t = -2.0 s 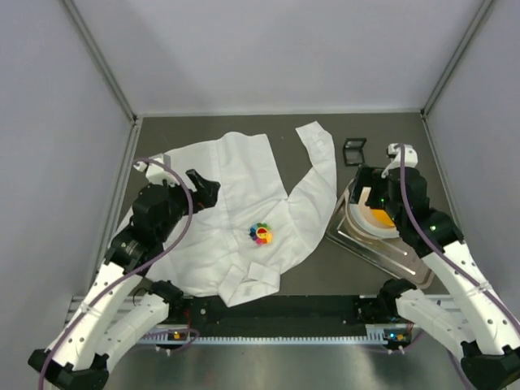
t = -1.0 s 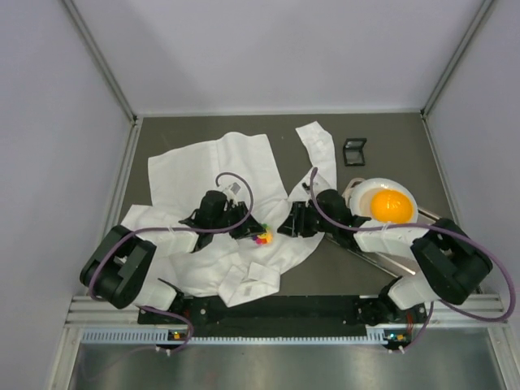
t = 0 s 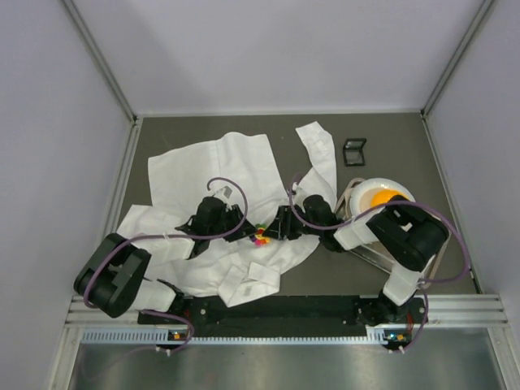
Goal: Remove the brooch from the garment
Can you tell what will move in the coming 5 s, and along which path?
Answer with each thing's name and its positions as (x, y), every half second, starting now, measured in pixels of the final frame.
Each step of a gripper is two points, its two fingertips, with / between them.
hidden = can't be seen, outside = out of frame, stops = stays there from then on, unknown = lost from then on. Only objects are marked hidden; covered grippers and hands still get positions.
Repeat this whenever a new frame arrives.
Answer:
robot's left gripper: (253, 231)/(257, 230) (243, 227)/(249, 226) (245, 238)/(250, 236) (241, 248)/(242, 247) (245, 243)/(247, 242) (253, 237)/(255, 236) (254, 233)/(256, 231) (252, 232)/(254, 230) (238, 230)/(242, 228) (244, 239)/(247, 238) (244, 243)/(246, 242)
robot's right gripper: (262, 234)/(271, 233) (259, 237)/(265, 237) (258, 236)/(263, 236) (258, 235)/(266, 237) (266, 238)/(285, 227) (269, 246)/(282, 229) (262, 242)/(271, 230) (264, 231)/(267, 228) stops

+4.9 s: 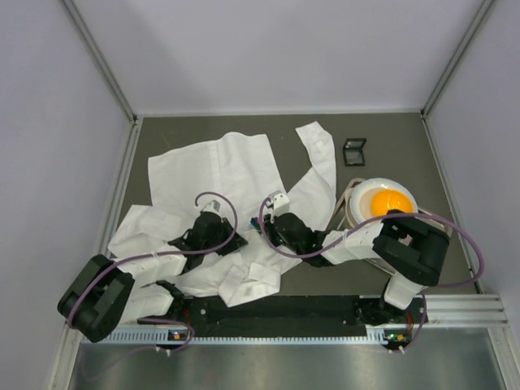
robot's left gripper: (244, 243)/(246, 242) (245, 233)/(252, 229) (236, 218)/(244, 210) (242, 225)/(251, 217) (247, 225)/(251, 222) (243, 222)/(252, 214) (243, 224)/(246, 221) (243, 225)/(244, 225) stops
robot's right gripper: (262, 229)/(264, 228) (260, 229)/(262, 228) (259, 231)/(261, 230) (258, 233)/(259, 232) (258, 236)/(260, 235) (259, 229)/(261, 228) (258, 229)/(263, 226) (252, 231)/(267, 220) (259, 232)/(273, 222) (272, 232)/(289, 220) (248, 225)/(265, 212)

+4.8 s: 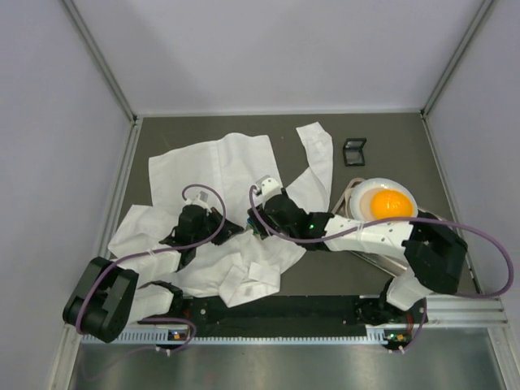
robot's left gripper: (242, 228)/(242, 228) (243, 229)/(243, 229) (242, 228)/(242, 228) (240, 225)/(241, 225) (240, 226)/(241, 225) (242, 229)/(243, 228) (247, 236)/(249, 235) (252, 232)/(254, 231) (253, 224)/(259, 220) (252, 225)/(256, 223) (255, 226)/(258, 225)
robot's right gripper: (257, 223)/(274, 211) (247, 229)/(263, 215) (249, 227)/(263, 215) (252, 225)/(259, 219) (256, 226)/(260, 223) (259, 227)/(263, 224) (259, 228)/(269, 222) (261, 225)/(267, 222) (263, 222)/(263, 222) stops

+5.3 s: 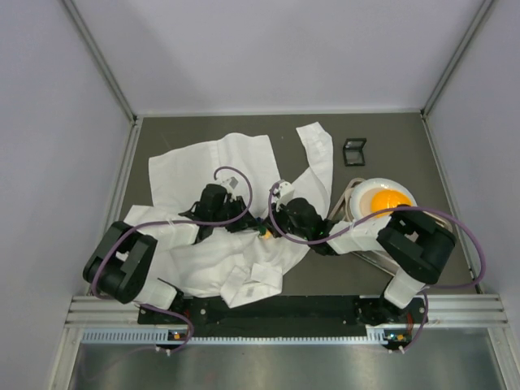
robot's left gripper: (257, 225)/(259, 224) (258, 224)/(258, 224) (256, 228)/(256, 228) (254, 228)/(254, 228) (254, 228)/(254, 228) (254, 228)/(254, 228) (253, 227)/(253, 227) (242, 218)/(251, 214) (239, 225)/(252, 220) (241, 228)/(253, 224) (240, 233)/(251, 229)
robot's right gripper: (262, 222)/(262, 222) (262, 222)/(262, 222) (255, 226)/(265, 221) (256, 232)/(262, 227) (257, 235)/(262, 232) (255, 234)/(260, 231) (256, 232)/(259, 230) (253, 230)/(256, 229) stops

